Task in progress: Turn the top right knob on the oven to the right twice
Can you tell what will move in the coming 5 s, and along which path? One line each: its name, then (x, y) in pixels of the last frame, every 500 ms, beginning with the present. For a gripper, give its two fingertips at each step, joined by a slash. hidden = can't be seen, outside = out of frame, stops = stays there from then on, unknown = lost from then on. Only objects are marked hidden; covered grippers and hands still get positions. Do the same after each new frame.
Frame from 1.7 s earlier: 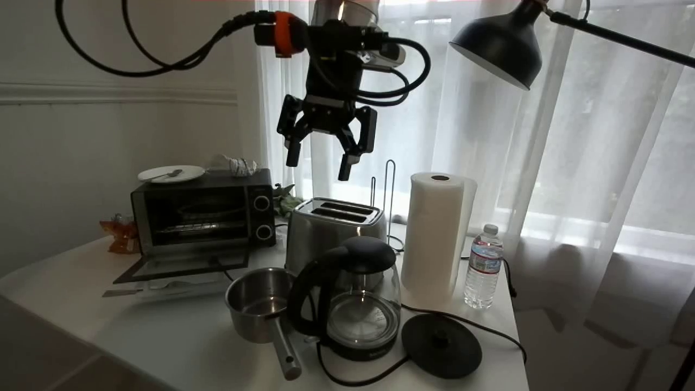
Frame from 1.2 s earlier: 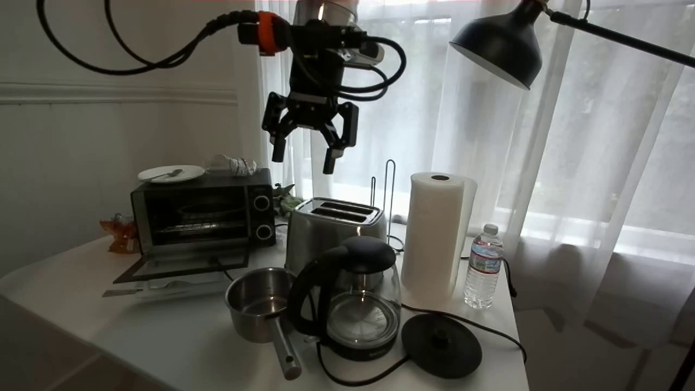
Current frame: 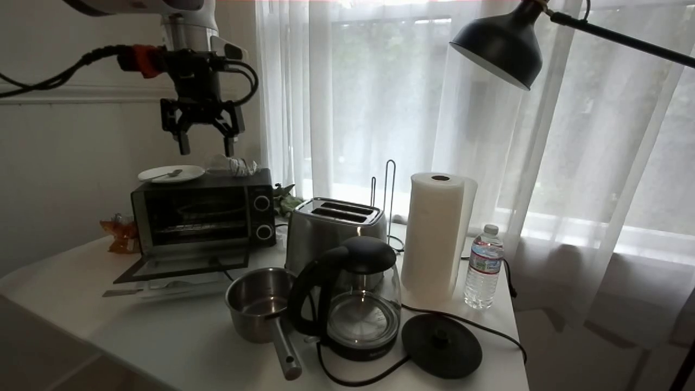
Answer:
gripper: (228, 156)/(188, 154) (234, 164)/(197, 162) (235, 162)/(198, 161) (238, 176)/(207, 174) (244, 188)/(231, 188) (246, 196)/(245, 196) (253, 199)/(252, 199) (253, 199)/(253, 199) (267, 193)/(266, 193) (270, 197)/(270, 198) (273, 203)/(272, 203)

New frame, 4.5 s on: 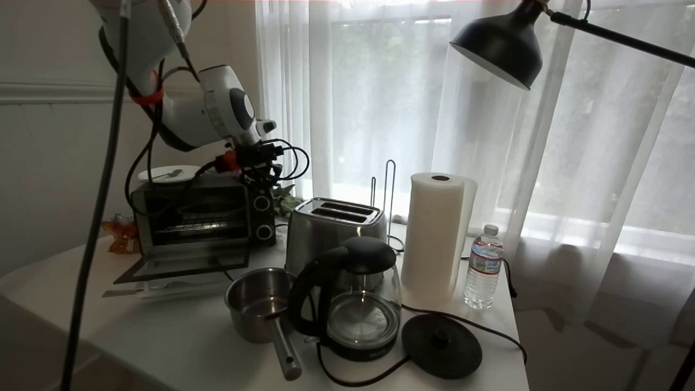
gripper: (270, 198)/(270, 198) (273, 204)/(272, 204) (276, 203)/(276, 203) (276, 195)/(275, 195) (257, 192)/(257, 192) (252, 201)/(252, 201) (250, 205)/(250, 205) (250, 206)/(250, 206) (251, 204)/(251, 204) (252, 203)/(251, 203) (258, 196)/(258, 196)

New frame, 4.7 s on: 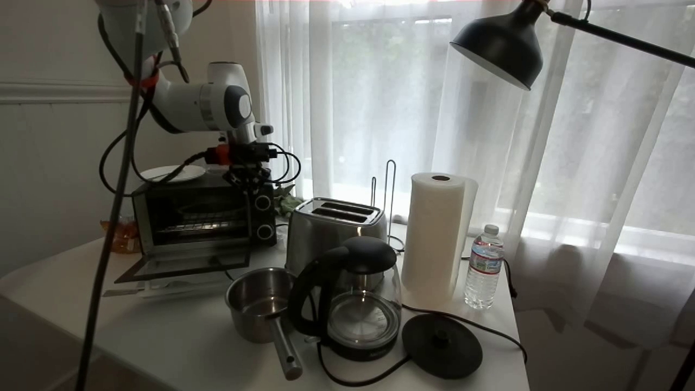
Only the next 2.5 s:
gripper: (253, 201)/(252, 201) (269, 194)/(269, 194) (275, 199)/(275, 199) (283, 192)/(270, 193) (269, 165)/(238, 163) (253, 144)/(217, 138)

